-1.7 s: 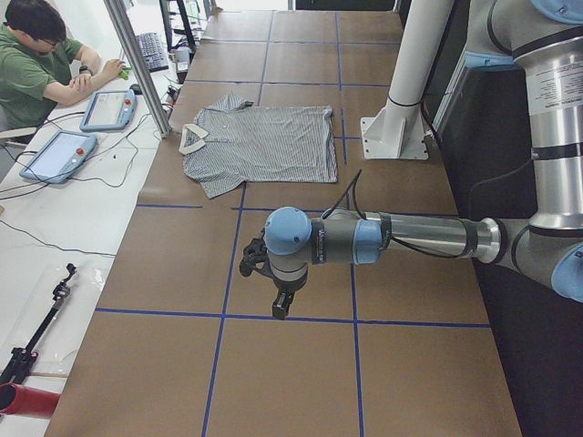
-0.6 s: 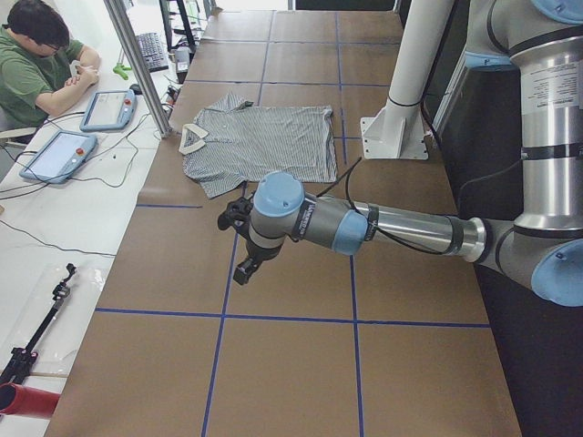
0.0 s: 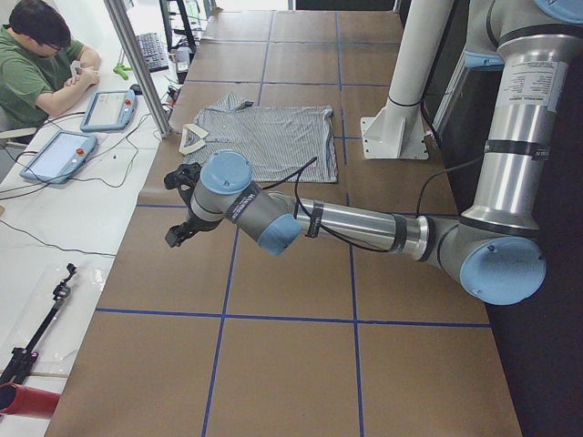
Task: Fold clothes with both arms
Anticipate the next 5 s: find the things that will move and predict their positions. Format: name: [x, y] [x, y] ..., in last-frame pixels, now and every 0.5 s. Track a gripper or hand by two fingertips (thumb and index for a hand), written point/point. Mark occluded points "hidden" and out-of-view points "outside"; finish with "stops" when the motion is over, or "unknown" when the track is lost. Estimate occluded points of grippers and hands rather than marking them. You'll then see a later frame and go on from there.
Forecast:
robot's left gripper: [179, 243]/[210, 227] [170, 224]/[199, 207] [172, 219]/[200, 203] stops
robot's right gripper: [276, 3]/outside [251, 22]/[249, 16] [232, 59]/[235, 53] [228, 84]/[232, 79] [228, 93]/[231, 88] [229, 97]/[232, 92] [230, 97]/[232, 95] [228, 95]/[228, 95] [223, 102]/[223, 102] [223, 112]/[223, 112] [224, 117]/[226, 114]

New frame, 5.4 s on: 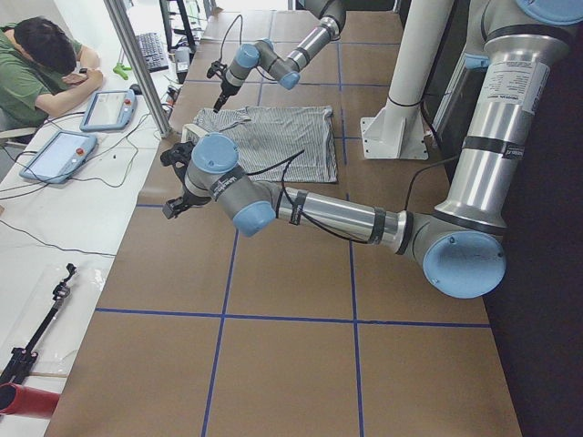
hand on the right: [74, 76]/[64, 79] [75, 76]/[67, 80] [77, 77]/[71, 82] [77, 78]/[71, 82] [77, 78]/[71, 83] [77, 78]/[70, 82] [77, 77]/[71, 81] [77, 77]/[71, 81] [77, 77]/[71, 83] [74, 66]/[67, 67] [68, 40]/[59, 28]
robot's left gripper: [175, 215]/[204, 200] [194, 200]/[216, 183] [199, 186]/[210, 169] [201, 186]/[207, 174] [202, 195]/[207, 184] [203, 198]/[207, 188] [205, 199]/[209, 189] [207, 196]/[209, 192] [210, 186]/[210, 185] [217, 159]/[217, 159] [223, 144]/[223, 144]
robot's right gripper: [217, 113]/[224, 103] [215, 91]/[221, 80] [227, 56]/[228, 47] [234, 48]/[233, 40] stops

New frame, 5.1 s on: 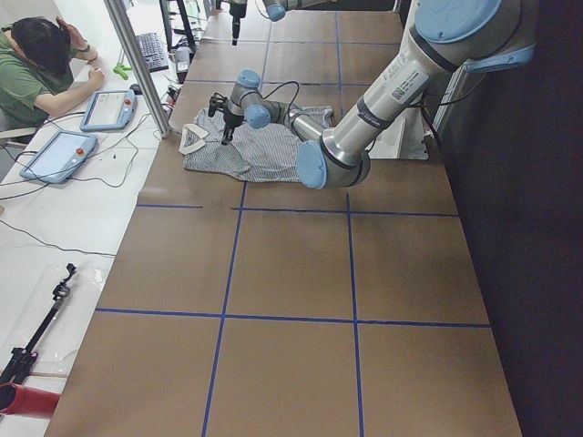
hand on the right: [67, 33]/[57, 18] [67, 30]/[57, 16] [67, 26]/[57, 14] [64, 24]/[55, 13] [61, 23]/[53, 12] [57, 22]/[50, 11] stops
robot's left gripper: [224, 145]/[224, 143] [227, 143]/[230, 131] [248, 140]/[254, 124] [287, 142]/[292, 124] [317, 160]/[316, 143] [328, 176]/[326, 167] [330, 181]/[328, 172] [331, 184]/[329, 175] [332, 184]/[330, 177] [331, 179]/[331, 179] [331, 175]/[331, 175]
robot's right gripper: [236, 48]/[236, 40] [238, 49]/[239, 41] [267, 56]/[271, 50] [303, 80]/[309, 75] [320, 93]/[325, 89] [320, 93]/[325, 89] [319, 93]/[325, 89] [319, 93]/[325, 89] [319, 93]/[325, 89] [320, 94]/[325, 89] [323, 102]/[328, 97]

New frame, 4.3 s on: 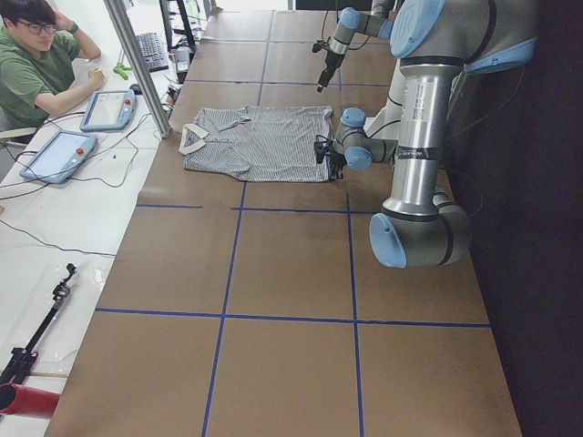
striped polo shirt: [261, 144] [261, 144] [261, 143] [261, 143] [261, 143] [261, 143] [268, 140] [284, 134] [277, 138] [268, 142] [266, 142]
robot's left gripper: [331, 182]/[330, 178] [331, 177]/[331, 176] [331, 174]/[331, 173] [331, 172]/[331, 172] [331, 172]/[331, 172] [331, 172]/[331, 171] [334, 160]/[334, 160] [352, 124]/[352, 123] [330, 118]/[330, 118] [283, 128]/[283, 127] [255, 145]/[255, 145]
robot's right gripper: [319, 93]/[325, 89] [321, 98]/[326, 94] [327, 106]/[332, 101] [329, 110]/[333, 105] [328, 112]/[331, 108] [327, 110]/[328, 109] [326, 100]/[326, 100] [338, 60]/[338, 60] [322, 56]/[322, 56] [280, 64]/[280, 64] [251, 82]/[251, 82]

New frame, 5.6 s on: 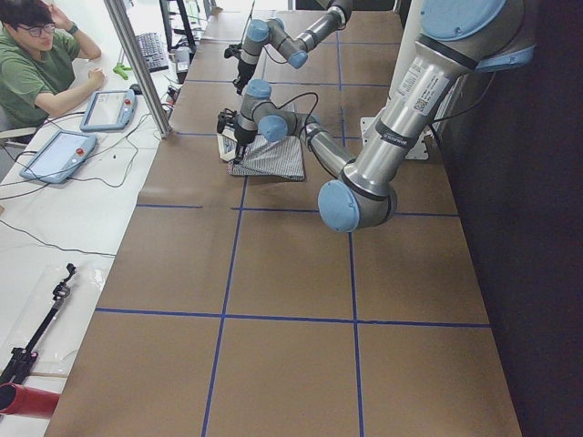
striped polo shirt: [264, 143] [263, 144] [263, 144] [263, 144] [263, 144] [263, 144] [263, 144] [263, 144] [261, 146] [255, 152] [250, 156]
robot's left gripper: [236, 164]/[236, 163] [234, 169]/[234, 169] [233, 172]/[236, 164] [240, 168]/[246, 153] [272, 174]/[276, 156] [289, 177]/[289, 166] [294, 178]/[295, 168] [298, 176]/[299, 171] [298, 179]/[298, 178] [264, 193]/[264, 193] [210, 197]/[211, 197]
robot's right gripper: [240, 95]/[240, 95] [240, 97]/[240, 97] [239, 100]/[243, 97] [236, 93]/[243, 83] [240, 85]/[245, 75] stops

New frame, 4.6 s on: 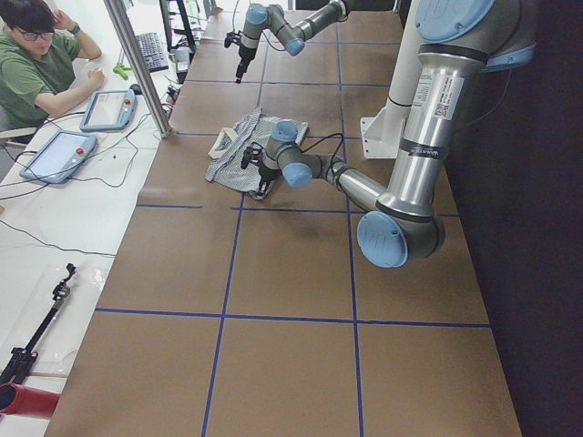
striped polo shirt: [254, 153] [249, 156] [244, 160] [241, 162] [241, 162] [242, 160] [242, 155] [242, 150] [247, 140] [252, 133] [252, 133]
hand on the right: [56, 25]/[50, 14] [56, 25]/[51, 14] [57, 25]/[52, 15] [57, 25]/[52, 15] [57, 25]/[52, 15] [57, 26]/[52, 16] [56, 28]/[51, 18] [56, 29]/[50, 20] [68, 54]/[60, 52] [80, 76]/[71, 81] [81, 76]/[73, 82]
robot's left gripper: [258, 195]/[258, 195] [205, 198]/[205, 198] [184, 207]/[186, 205] [178, 213]/[190, 198] [178, 212]/[191, 197] [178, 212]/[191, 197] [178, 212]/[191, 197] [179, 209]/[192, 194] [180, 206]/[193, 191] [183, 204]/[196, 189] [186, 203]/[198, 187]
robot's right gripper: [240, 85]/[245, 75] [240, 85]/[245, 75] [240, 85]/[246, 76] [233, 98]/[242, 91] [223, 123]/[233, 118] [226, 132]/[234, 128] [230, 133]/[233, 132] [234, 124]/[235, 124] [254, 108]/[254, 108] [264, 105]/[265, 104] [266, 103]/[272, 97]

